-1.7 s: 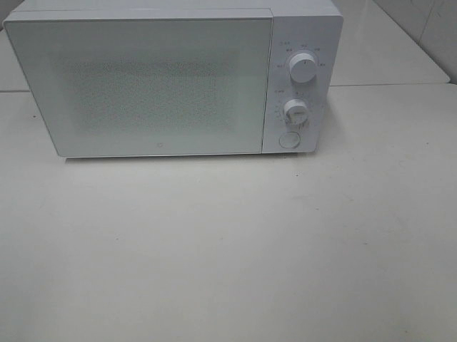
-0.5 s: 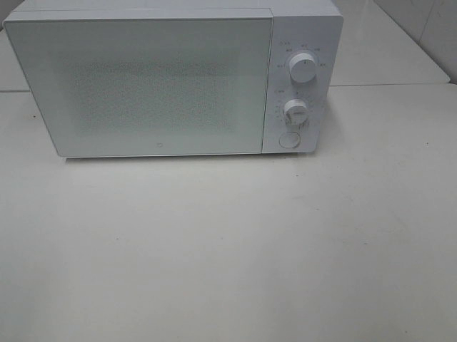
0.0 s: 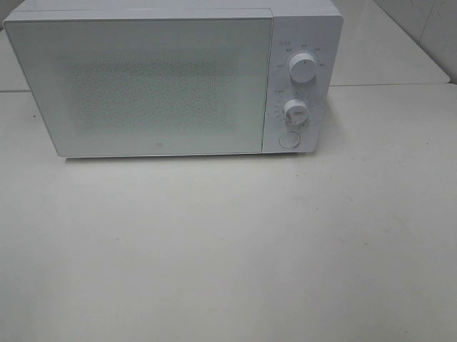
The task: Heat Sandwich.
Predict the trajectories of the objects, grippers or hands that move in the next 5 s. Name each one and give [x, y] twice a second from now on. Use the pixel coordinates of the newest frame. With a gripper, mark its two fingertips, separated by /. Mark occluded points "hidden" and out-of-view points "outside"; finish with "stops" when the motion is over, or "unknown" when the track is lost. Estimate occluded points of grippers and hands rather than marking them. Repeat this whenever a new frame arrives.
black robot gripper: outside outside outside outside [401, 66]/[409, 64] [342, 105]/[351, 104] [310, 127]/[318, 127] [299, 135]/[307, 135] [312, 119]/[322, 116] [326, 111]/[337, 105] [322, 144]/[324, 139]

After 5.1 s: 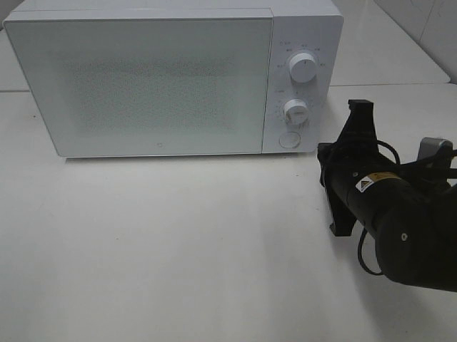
white microwave door: [146, 85] [146, 85] [146, 85] [146, 85] [146, 85] [146, 85] [128, 107] [110, 130] [93, 152] [70, 164] [70, 164]
black robot gripper: [321, 151]/[322, 145] [311, 160]/[312, 154] [294, 152]/[295, 146] [290, 148]/[291, 143] [292, 143]/[293, 137] stops

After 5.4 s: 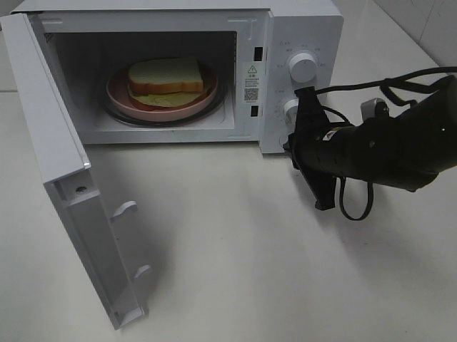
black robot gripper: [286, 149]/[286, 145] [279, 164]/[281, 160] [276, 192]/[283, 193] [291, 219]/[297, 222] [298, 231]/[305, 232] [309, 231]/[315, 231] [305, 217]/[309, 216] [292, 194]/[294, 190] [264, 175]/[266, 168] [232, 156]/[235, 147] [208, 144]/[211, 131]

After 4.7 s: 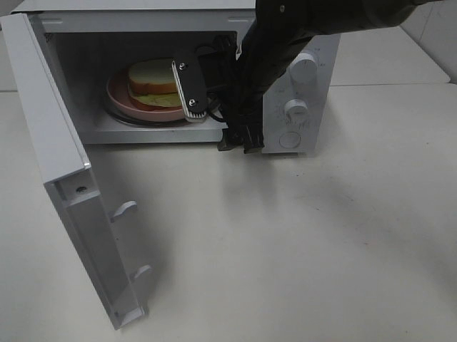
pink plate with sandwich: [162, 90] [162, 90] [162, 90] [163, 90] [166, 92] [168, 92] [172, 96] [174, 107] [175, 121] [197, 133] [228, 141]
black robot gripper: [219, 149]/[223, 139] [200, 141]/[203, 125] [182, 144]/[188, 120] [182, 147]/[187, 120] [183, 128]/[185, 113] [184, 125]/[185, 112] [187, 129]/[188, 117] [192, 139]/[194, 127] [200, 151]/[202, 140] [228, 164]/[229, 153] [266, 173]/[267, 162]

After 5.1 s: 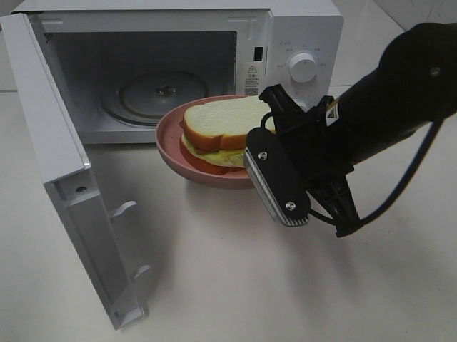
pink plate with sandwich: [235, 142] [263, 152] [292, 162] [361, 152] [431, 149] [456, 145] [456, 149] [456, 159] [456, 167] [456, 179] [456, 191]
black robot gripper: [273, 175]/[275, 163] [310, 197]/[308, 184] [334, 228]/[327, 212] [398, 224]/[392, 207] outside outside [456, 187]/[456, 174] [456, 185]/[456, 172] [453, 181]/[456, 169] [445, 190]/[448, 179] [441, 199]/[445, 189]

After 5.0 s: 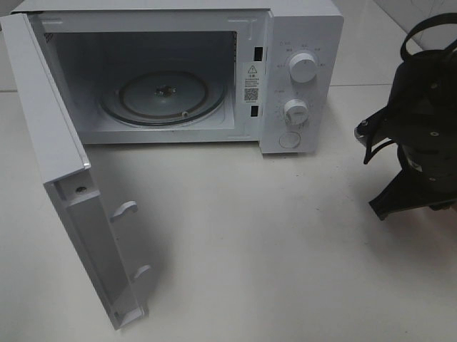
pink plate with sandwich: [456, 191] [456, 202] [456, 210] stops
black robot gripper: [441, 199]/[445, 189] [440, 210]/[444, 200] [434, 219]/[440, 209] [430, 226]/[439, 210] [422, 220]/[430, 202] [410, 207]/[414, 190] [399, 194]/[397, 177] outside outside outside outside

